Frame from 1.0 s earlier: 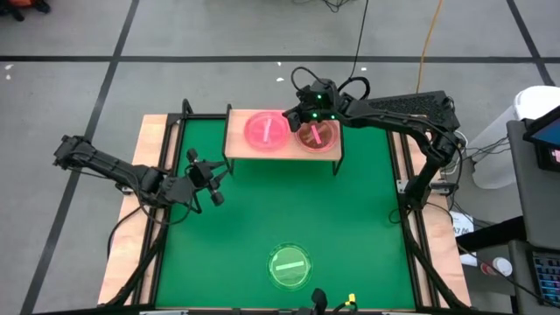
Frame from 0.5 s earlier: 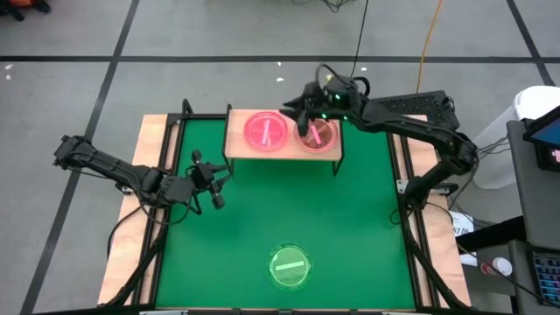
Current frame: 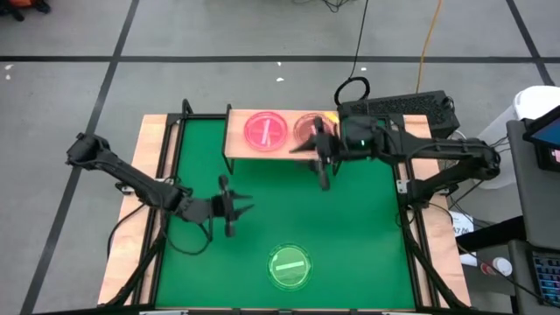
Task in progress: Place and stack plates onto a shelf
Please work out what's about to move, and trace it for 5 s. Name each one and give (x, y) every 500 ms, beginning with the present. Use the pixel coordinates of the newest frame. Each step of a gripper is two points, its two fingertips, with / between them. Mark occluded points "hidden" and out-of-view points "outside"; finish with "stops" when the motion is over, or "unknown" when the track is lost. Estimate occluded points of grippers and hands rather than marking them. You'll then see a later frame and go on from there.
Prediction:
translucent green plate: (290, 266) (290, 266) (290, 266) (293, 261) (294, 246) (283, 198) (272, 150) (266, 130) stops
robot's left gripper: (254, 198)/(255, 205) (260, 251)/(257, 256) (265, 271)/(260, 273) (274, 266)/(269, 267) (277, 255)/(277, 255) (262, 194)/(262, 194) (255, 146)/(255, 146) (251, 141)/(250, 143) (250, 139)/(248, 145) (247, 132)/(246, 140) (229, 133)/(231, 143)
robot's right gripper: (288, 160)/(288, 151) (308, 184)/(308, 174) (323, 174)/(324, 165) (322, 176)/(323, 167) (322, 176)/(323, 167) (323, 175)/(324, 166) (323, 175)/(324, 166) (323, 176)/(324, 167) (323, 176)/(324, 167) (324, 176)/(324, 166) (337, 176)/(337, 167)

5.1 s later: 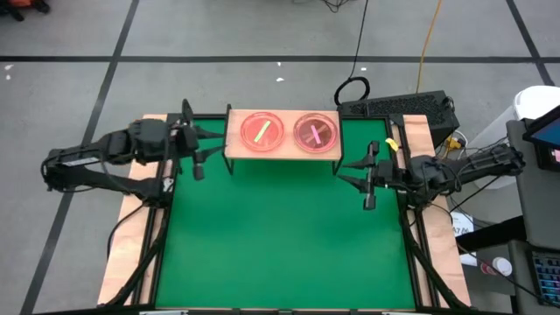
robot's left gripper: (226, 135)/(228, 145) (226, 153)/(227, 159) (228, 162)/(229, 168) (216, 163)/(217, 168) stops
robot's right gripper: (339, 174)/(339, 165) (343, 184)/(343, 176) (339, 189)/(340, 183) (343, 183)/(343, 183) (342, 188)/(342, 188) stops

